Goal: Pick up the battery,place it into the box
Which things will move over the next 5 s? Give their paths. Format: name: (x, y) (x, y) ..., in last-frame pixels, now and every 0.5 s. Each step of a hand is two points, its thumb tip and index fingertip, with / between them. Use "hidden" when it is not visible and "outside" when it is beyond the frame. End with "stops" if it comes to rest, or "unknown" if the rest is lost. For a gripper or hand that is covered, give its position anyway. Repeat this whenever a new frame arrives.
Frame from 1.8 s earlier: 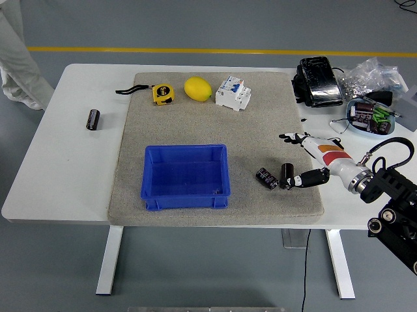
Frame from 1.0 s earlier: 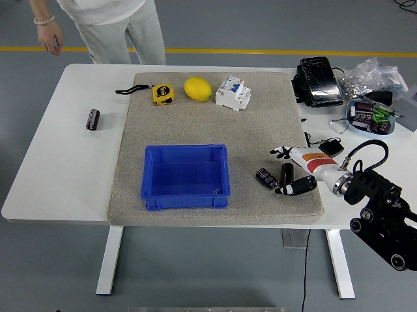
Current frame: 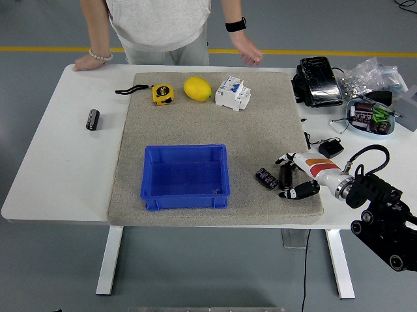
dark brown cylindrical battery: (285, 177) (287, 177) (287, 175) (280, 150) (235, 151) (192, 175) (177, 191) stops
white and black robot hand: (279, 194)/(276, 162) (281, 191)/(280, 162) (281, 189)/(281, 162) (271, 165)/(273, 136) (229, 167)/(226, 136) (197, 173)/(193, 144) (204, 165)/(199, 135) (236, 173)/(222, 141) (253, 183)/(233, 155) (264, 187)/(242, 162) (274, 191)/(250, 167)
human hand with bead bracelet on the left: (88, 64)/(74, 70) (76, 62)/(73, 69) stops
human hand with black watch on the right: (243, 57)/(251, 65) (262, 65)/(267, 70) stops

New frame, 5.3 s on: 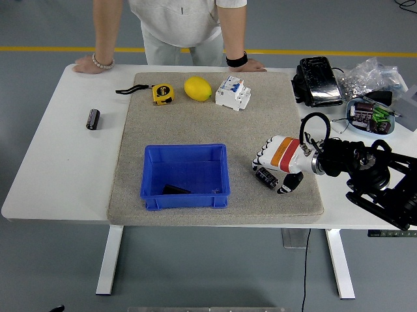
black battery with white print: (267, 178) (270, 179) (270, 179) (249, 156) (204, 143) (190, 167) (192, 165) stops
white and black robot hand: (278, 192)/(254, 169) (278, 189)/(257, 170) (278, 188)/(258, 170) (257, 167)/(238, 148) (212, 155)/(193, 133) (199, 173)/(175, 152) (201, 151)/(176, 122) (236, 117)/(231, 76) (298, 103)/(308, 74) (341, 114)/(340, 88) (365, 116)/(354, 88)
human hand with black watch on the right: (262, 65)/(267, 70) (262, 65)/(267, 70) (262, 65)/(267, 70) (262, 65)/(267, 70) (249, 57)/(254, 62) (180, 21)/(188, 26) (89, 9)/(96, 17) outside outside outside outside

